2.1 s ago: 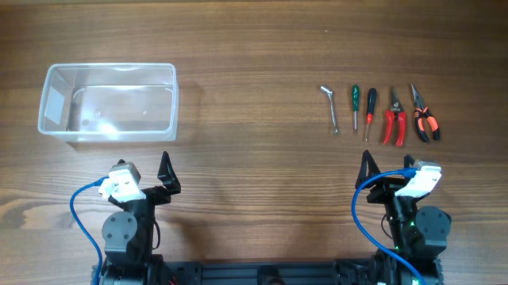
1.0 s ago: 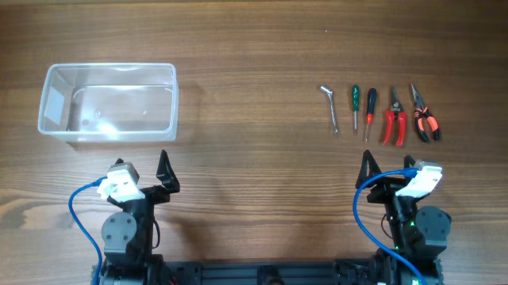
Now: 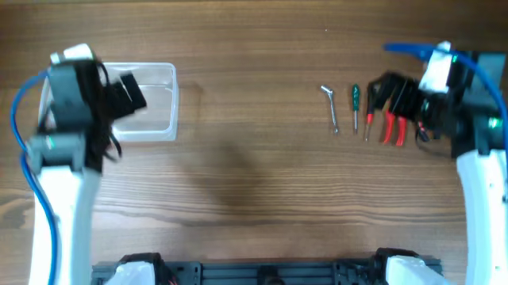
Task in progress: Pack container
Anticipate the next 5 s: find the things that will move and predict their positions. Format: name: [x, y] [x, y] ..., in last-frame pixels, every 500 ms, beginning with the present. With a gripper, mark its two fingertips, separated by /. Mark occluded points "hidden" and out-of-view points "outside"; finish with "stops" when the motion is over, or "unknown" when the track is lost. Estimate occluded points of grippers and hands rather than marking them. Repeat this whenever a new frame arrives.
clear plastic container: [109, 102] [109, 102] [109, 102] [109, 102] [109, 102] [108, 101] [103, 97] [98, 85] [170, 73] [211, 83] [221, 93]
robot's left gripper: [82, 96]/[128, 80] [96, 76]/[139, 60] [157, 104]/[197, 105] [148, 105]/[184, 104] [164, 102]/[189, 104] [177, 105]/[179, 106] [170, 110]/[170, 110] [173, 87]/[173, 87] [248, 75]/[248, 75] [282, 84]/[282, 84] [288, 96]/[288, 96]

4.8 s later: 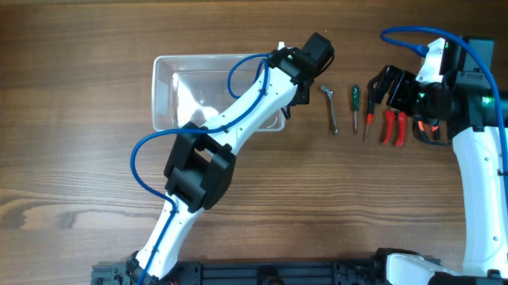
clear plastic container: [219, 93] [224, 93] [227, 93] [232, 101] [235, 105] stops
robot's left gripper: [284, 95]/[284, 95] [288, 100]/[289, 100] [290, 97]/[290, 97] [296, 107]/[296, 107] [282, 110]/[318, 105] [272, 83]/[308, 78] [136, 41]/[184, 22] [30, 73]/[71, 39] [25, 75]/[66, 40] stops
robot's right gripper: [370, 85]/[407, 101] [370, 85]/[407, 101] [370, 85]/[407, 101] [370, 85]/[407, 101] [370, 85]/[407, 101] [370, 84]/[407, 100] [403, 82]/[442, 101] [437, 93]/[474, 105] [431, 111]/[461, 114] [427, 122]/[453, 122] [427, 123]/[450, 123]

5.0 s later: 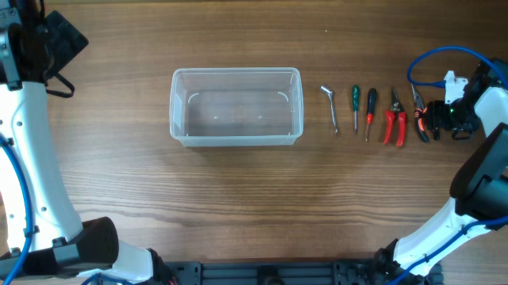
orange and black needle-nose pliers: [425, 116] [424, 116] [423, 116] [423, 115] [424, 114] [458, 68] [357, 51] [269, 71] [255, 96] [255, 102] [256, 101]
robot's right gripper: [427, 123]/[450, 123] [426, 125]/[443, 127] [425, 128]/[440, 128] [432, 128]/[434, 128] [431, 128]/[434, 128] [461, 91]/[464, 92] [360, 64]/[363, 63] [276, 83]/[277, 81] [272, 90]/[273, 87] [276, 88]/[276, 86] [272, 92]/[281, 55]

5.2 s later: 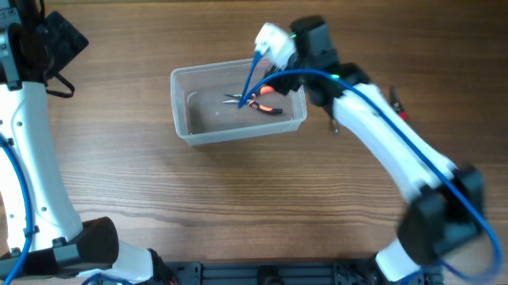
red-handled snips: [395, 119] [395, 119] [395, 119] [395, 119] [395, 119] [395, 119] [398, 119] [401, 118] [403, 101] [390, 34] [296, 25]
robot's right gripper: [270, 66]/[296, 31] [392, 52]/[443, 49] [403, 107]/[437, 121] [405, 115]/[438, 123] [396, 129]/[428, 136] [396, 135]/[421, 140] [406, 137]/[412, 138] [408, 138]/[410, 139] [409, 124]/[412, 124] [393, 42]/[396, 42] [281, 14]/[284, 12]

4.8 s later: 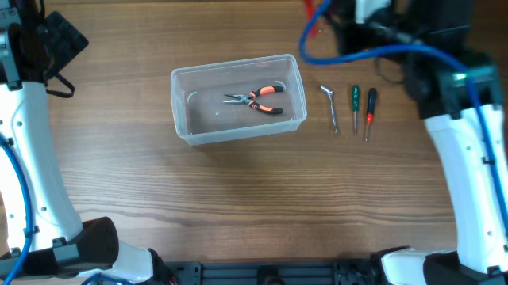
red-handled snips: [319, 4] [261, 55] [225, 91] [222, 102] stops
robot's right gripper: [311, 4]/[314, 2] [254, 64]/[256, 61] [239, 90]/[239, 87] [237, 97]/[237, 94] [245, 78]/[255, 54] outside [376, 89]/[403, 95] [368, 101]/[387, 105] [364, 106]/[382, 109] [368, 107]/[377, 108] [372, 108]/[375, 109]

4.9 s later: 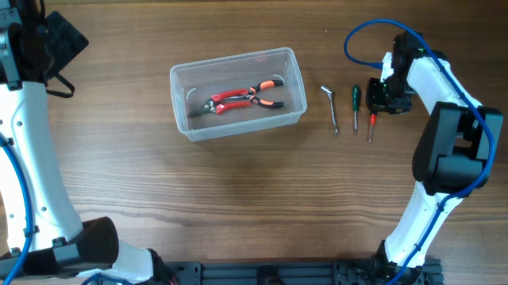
black and red screwdriver: [373, 112] [375, 79] [306, 54] [238, 82] [221, 118] [219, 126] [218, 122] stops
robot's right gripper: [372, 108]/[375, 109] [374, 102]/[377, 102] [300, 5]/[304, 0] [214, 91]/[213, 86] [210, 126]/[209, 122] [218, 104]/[222, 84] [344, 12]/[387, 1] [353, 73]/[377, 76] [347, 90]/[366, 92] [346, 101]/[361, 103] [350, 102]/[360, 103]

